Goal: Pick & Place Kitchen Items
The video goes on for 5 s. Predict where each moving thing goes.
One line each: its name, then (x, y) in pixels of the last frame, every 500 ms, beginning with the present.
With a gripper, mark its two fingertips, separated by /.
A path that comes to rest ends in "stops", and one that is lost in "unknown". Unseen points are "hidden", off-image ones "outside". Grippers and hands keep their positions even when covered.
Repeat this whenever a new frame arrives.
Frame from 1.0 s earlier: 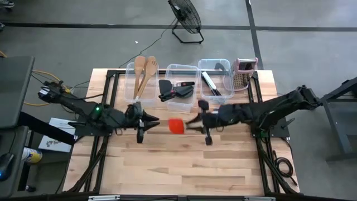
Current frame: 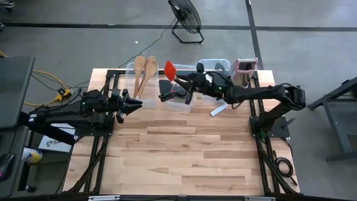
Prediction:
robot's left gripper: (143, 103)/(142, 105) (142, 105)/(141, 108) (142, 105)/(141, 107) (142, 105)/(141, 107) (142, 103)/(141, 106) (142, 104)/(141, 107) (141, 108)/(140, 111) (136, 109)/(135, 112) (139, 112)/(138, 115) (142, 114)/(141, 117) (142, 114)/(141, 117)
robot's right gripper: (175, 79)/(176, 77) (173, 75)/(175, 73) (175, 76)/(177, 75) (176, 77)/(179, 75) (176, 77)/(179, 74) (193, 94)/(195, 90) (208, 108)/(209, 105) (219, 108)/(218, 105) (221, 109)/(221, 107) (222, 114)/(221, 111) (223, 119)/(223, 116)

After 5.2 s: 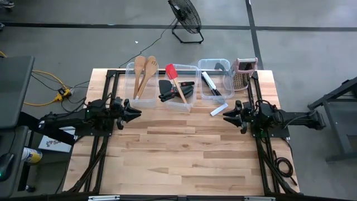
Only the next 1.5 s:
robot's left gripper: (142, 114)/(141, 116) (142, 112)/(142, 115) (140, 121)/(139, 124) (140, 121)/(139, 124)

